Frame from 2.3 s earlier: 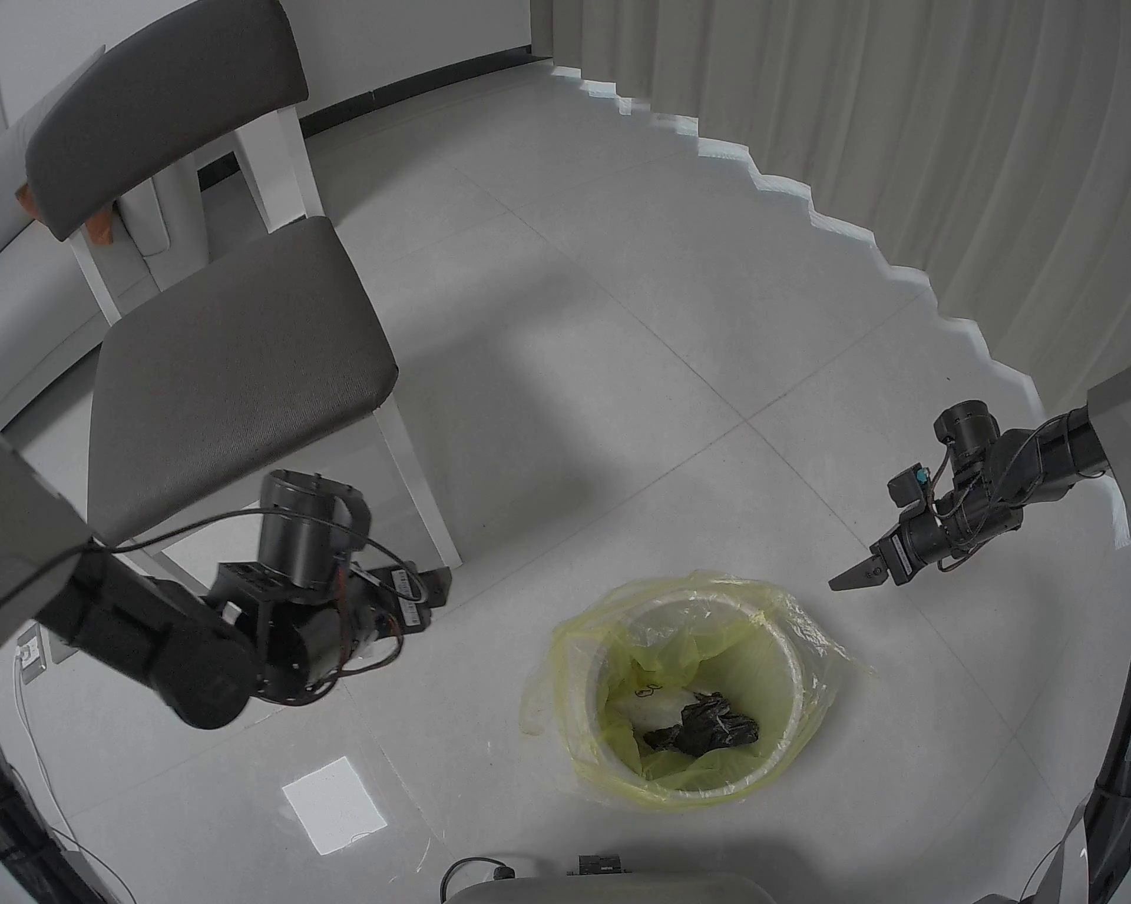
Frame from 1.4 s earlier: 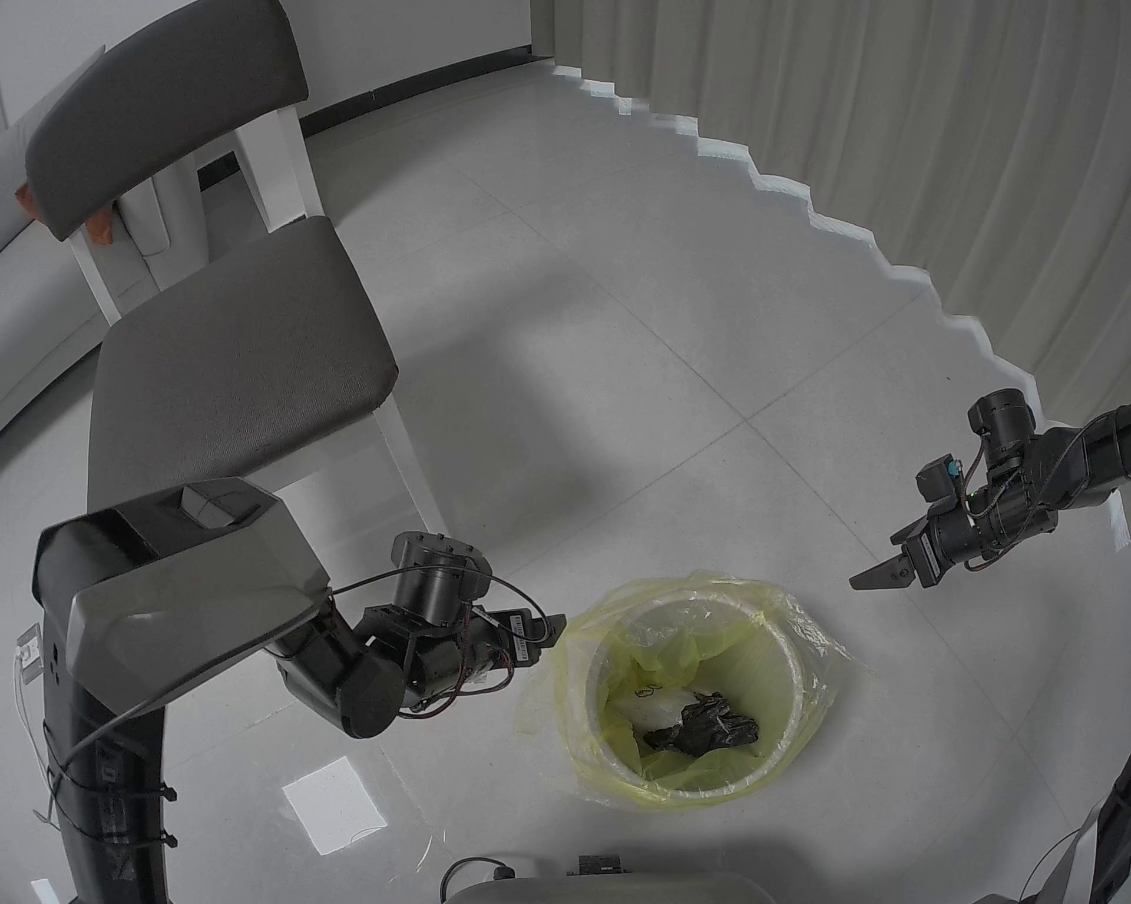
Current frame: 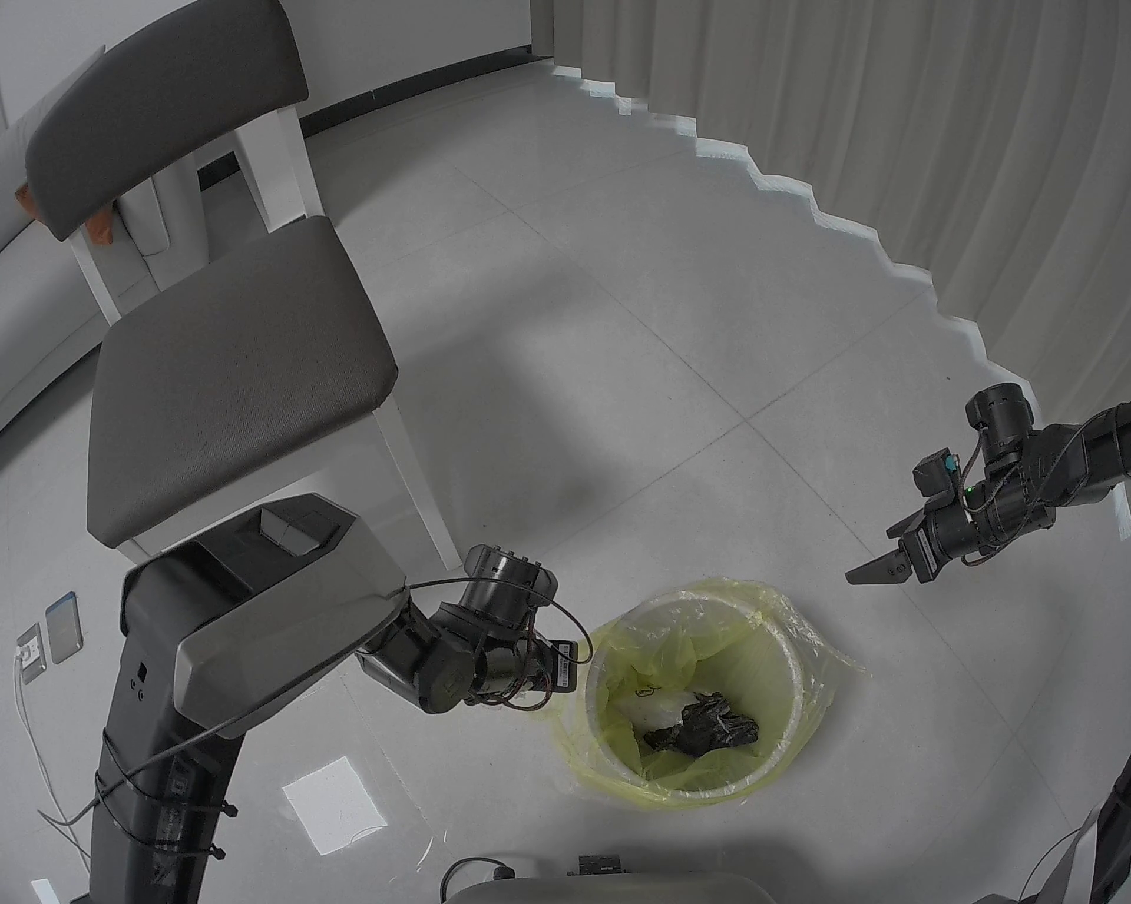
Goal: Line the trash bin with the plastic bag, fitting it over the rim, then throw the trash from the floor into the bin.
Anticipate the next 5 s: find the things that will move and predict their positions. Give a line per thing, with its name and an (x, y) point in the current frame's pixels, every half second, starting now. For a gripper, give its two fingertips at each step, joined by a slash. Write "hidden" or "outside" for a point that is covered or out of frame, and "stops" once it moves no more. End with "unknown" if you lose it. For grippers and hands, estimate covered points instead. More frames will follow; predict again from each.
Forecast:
robot's left gripper: (555, 661)/(559, 661) (574, 636)/(582, 636) (492, 645)/(574, 641) (319, 551)/(404, 528) (66, 471)/(133, 424) outside outside outside/(19, 833) (49, 759)/(130, 800) stops
robot's right gripper: (856, 569)/(895, 530) (853, 566)/(893, 527) (854, 565)/(893, 526) (858, 546)/(900, 508) (897, 417)/(946, 394) (1019, 310)/(1057, 298) outside outside outside (1116, 754)/outside outside

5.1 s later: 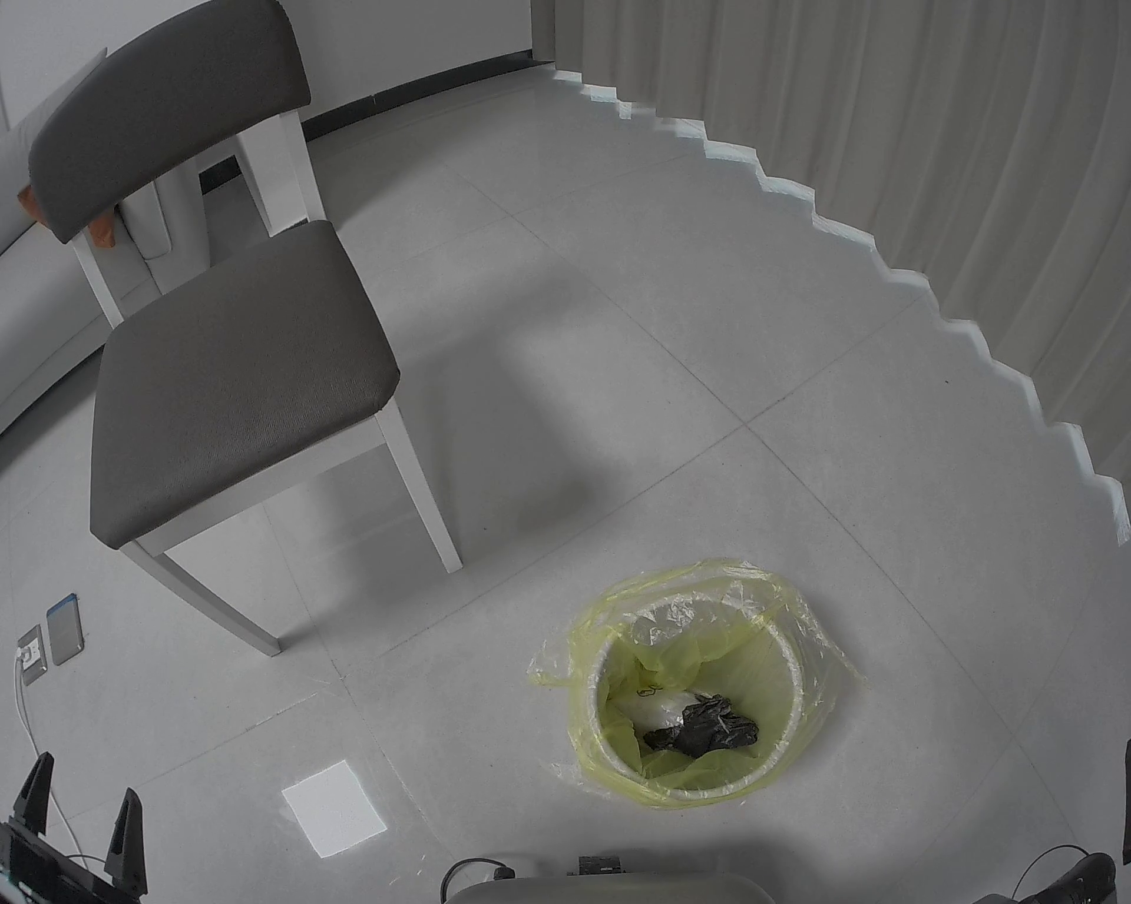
robot's right gripper: outside (1073, 754)/(1123, 705) (1090, 729)/outside (1055, 769)/(1113, 720) (1081, 739)/outside (1045, 785)/(1104, 723) (1081, 738)/outside (1068, 755)/(1130, 699) (1071, 752)/(1124, 706) (1073, 751)/(1121, 708) (1103, 716)/outside

